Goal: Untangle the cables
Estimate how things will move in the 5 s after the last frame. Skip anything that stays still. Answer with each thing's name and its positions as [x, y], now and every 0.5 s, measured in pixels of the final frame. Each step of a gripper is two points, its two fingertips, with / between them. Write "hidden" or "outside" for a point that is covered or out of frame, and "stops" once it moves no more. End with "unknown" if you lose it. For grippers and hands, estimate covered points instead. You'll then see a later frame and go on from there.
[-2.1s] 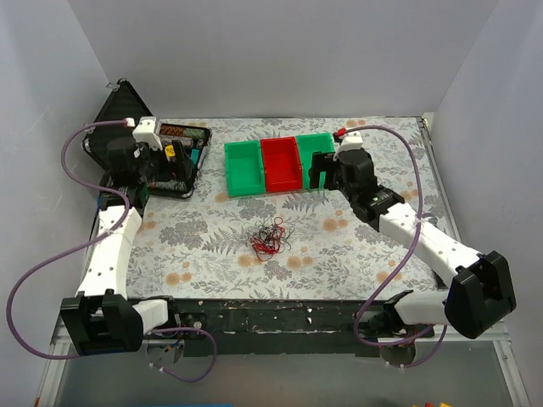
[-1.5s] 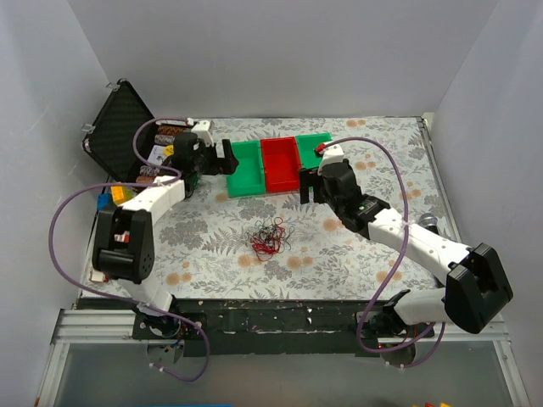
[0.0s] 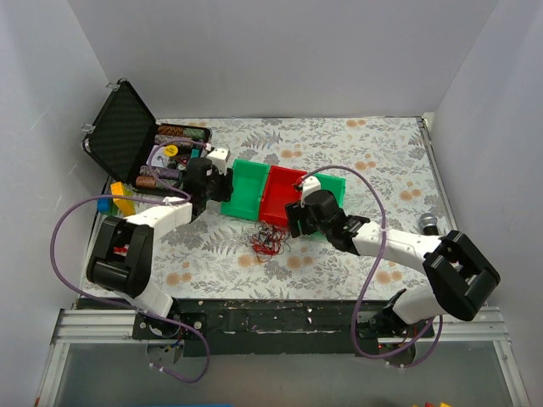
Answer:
green and red three-compartment bin: [283, 197] [285, 192] [286, 190] [286, 189] [288, 190] [295, 195] [294, 195] [289, 195] [284, 195] stops
robot's left gripper: [223, 186]/[232, 189] [220, 208]/[229, 210] [222, 212]/[231, 215] [223, 197]/[233, 200] [222, 195]/[232, 199] [221, 193]/[232, 198] [220, 192]/[231, 197] [218, 195]/[229, 200] [229, 211]/[239, 221] [240, 221]/[247, 234] [250, 223]/[253, 235]
robot's right gripper: [288, 223]/[307, 215] [295, 221]/[309, 215] [293, 218]/[303, 211] [287, 190]/[308, 184] [290, 181]/[306, 179] [301, 188]/[319, 185] [307, 191]/[327, 190] [307, 195]/[317, 194] [297, 195]/[308, 193] [296, 192]/[314, 189] [286, 216]/[301, 209]

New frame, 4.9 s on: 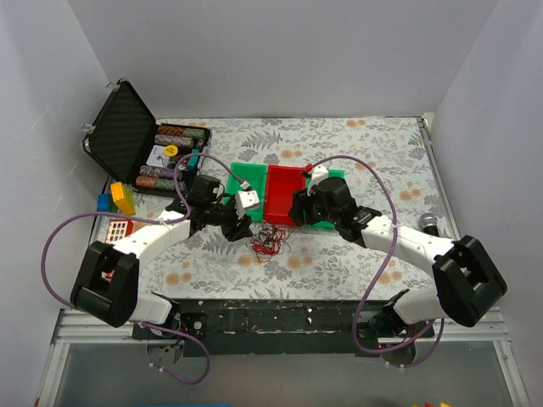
thin white cable: [269, 236] [269, 236] [266, 235] [260, 218] [252, 183] [236, 154] [239, 163] [244, 163] [244, 148] [225, 87] [227, 93]
thin white cable: [271, 237] [271, 237] [269, 240] [271, 243] [279, 249] [279, 249] [279, 249] [279, 249] [279, 249] [277, 246] [280, 239]
thin black cable: [271, 237] [271, 238] [269, 240] [273, 244] [282, 252] stops
thin red cable: [268, 242] [267, 244] [267, 246] [269, 247] [275, 249] stops
robot's left gripper: [249, 222]/[253, 234] [252, 231]/[253, 232] [251, 226]/[252, 227] [250, 193]/[251, 194] [223, 115]/[224, 116] [185, 35]/[188, 37] [209, 65]/[211, 68] [212, 69]/[214, 72] [212, 69]/[214, 72] [186, 37]/[189, 39] [171, 18]/[174, 20]
robot's right gripper: [288, 213]/[302, 207] [272, 231]/[281, 222] [268, 237]/[271, 234] [285, 248]/[285, 248] [301, 261]/[301, 261] [304, 263]/[304, 263] [284, 221]/[298, 209] [256, 238]/[268, 213] [232, 221]/[243, 199] [257, 232]/[257, 232] [278, 245]/[278, 245]

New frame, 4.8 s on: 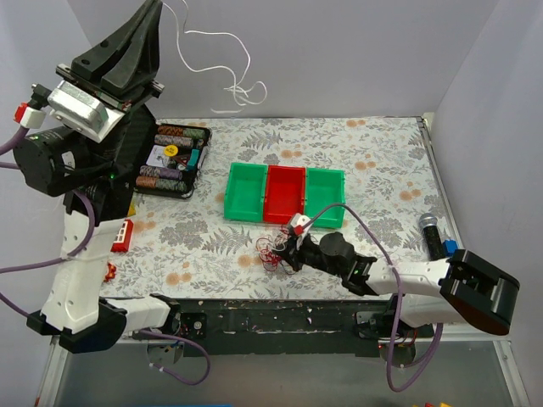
thin white cable: [221, 68] [235, 128] [247, 171] [247, 189] stops
thin white cable: [277, 246] [284, 228] [290, 215] [293, 211] [284, 206] [275, 201] [274, 196] [292, 200] [278, 197] [269, 167] [263, 173]
robot's left gripper: outside [218, 84]/[220, 86] [236, 138]/[238, 139] [240, 154]/[246, 159] [250, 154]/[266, 186] [272, 202]/[270, 237] [279, 221]/[279, 223] [275, 197]/[276, 199] [277, 183]/[277, 185] [271, 125]/[272, 127] [264, 144]/[265, 146]
robot's right gripper: [272, 249]/[272, 249] [278, 227]/[278, 227] [285, 221]/[285, 221] [285, 214]/[285, 214] [277, 213]/[277, 213] [266, 207]/[266, 207] [262, 202]/[262, 202] [273, 231]/[287, 212] [265, 241]/[278, 221] [267, 252]/[276, 239] [277, 253]/[281, 246]

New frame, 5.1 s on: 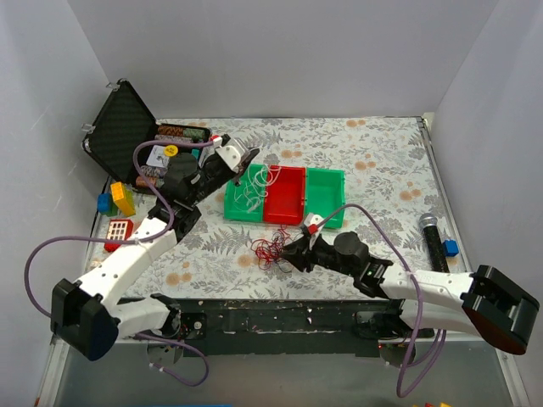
thin white cable: [261, 179] [257, 184] [249, 190] stops
thin black cable: [279, 254] [279, 254] [279, 254] [279, 254] [279, 254] [279, 253] [280, 242] [284, 223] [284, 212] [284, 199] [280, 178]
robot's left gripper: [258, 148]/[259, 149] [248, 162]/[249, 163] [240, 168]/[243, 172] [242, 162]/[257, 190] [286, 225]/[280, 253] [284, 239]/[283, 243] [291, 219]/[291, 221] [288, 210]/[288, 212] [295, 193]/[295, 195] [292, 136]/[293, 139] [276, 66]/[278, 69]
robot's right gripper: [280, 254]/[283, 248] [285, 255]/[289, 250] [286, 252]/[290, 247] [289, 250]/[293, 245] [293, 243]/[294, 242] [295, 238]/[296, 237] [293, 238]/[309, 222] [280, 223]/[297, 199] [264, 218]/[270, 208] [269, 240]/[272, 233] [275, 259]/[280, 250]

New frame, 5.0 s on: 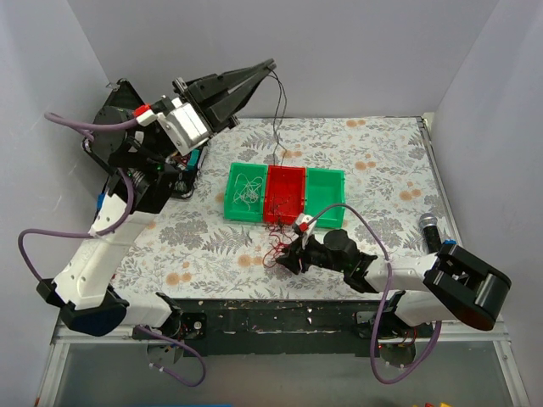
thin black cable: [279, 176] [264, 158] [245, 115] [211, 157] [269, 190] [253, 185] [274, 200] [268, 197] [271, 198] [278, 205] [271, 190]
thin red cable: [277, 247] [278, 247] [279, 247] [297, 251] [301, 253] stops
robot's left gripper: [273, 59]/[275, 62] outside outside [198, 26]/[202, 28] [251, 92]/[253, 95] [257, 98]/[259, 100] [260, 100]/[262, 102] [265, 102]/[267, 104] [268, 103]/[270, 105] [278, 103]/[280, 105] [277, 66]/[279, 68]
robot's right gripper: [275, 259]/[281, 250] [280, 259]/[281, 257] [289, 252]/[289, 252] [294, 237]/[303, 230] [282, 206]/[295, 190] [279, 217]/[290, 198] [260, 215]/[269, 194] [264, 217]/[273, 198] [268, 215]/[274, 201] [260, 214]/[261, 212] [258, 234]/[258, 233]

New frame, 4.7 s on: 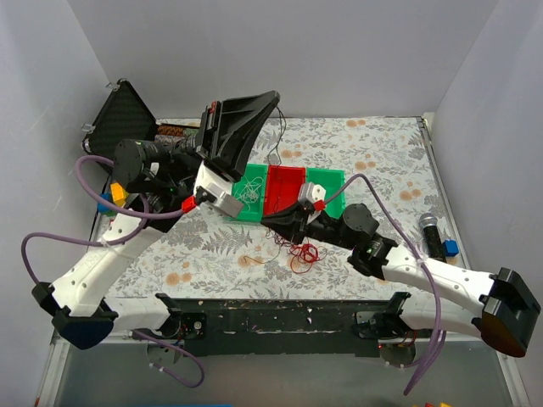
thin black cable: [276, 202] [269, 185] [268, 178] [276, 189] [282, 197] [285, 188] [285, 188] [284, 200] [282, 195] [277, 191] [292, 164]
robot's left gripper: [278, 93]/[280, 95] [275, 54]/[277, 56] [232, 6]/[236, 7] [275, 58]/[277, 59] [280, 69]/[282, 70] [288, 76]/[289, 77] [289, 84]/[290, 85] [287, 85]/[288, 86] [282, 75]/[283, 77] [306, 48]/[307, 49] [324, 20]/[325, 21]
robot's right gripper: [260, 220]/[261, 218] [259, 239]/[259, 238] [267, 263]/[267, 263] [263, 231]/[269, 220] [282, 227]/[292, 212] [303, 212]/[320, 193] [272, 197]/[288, 170] [261, 182]/[263, 179] [258, 209]/[258, 209] [253, 223]/[253, 223] [249, 221]/[249, 220]

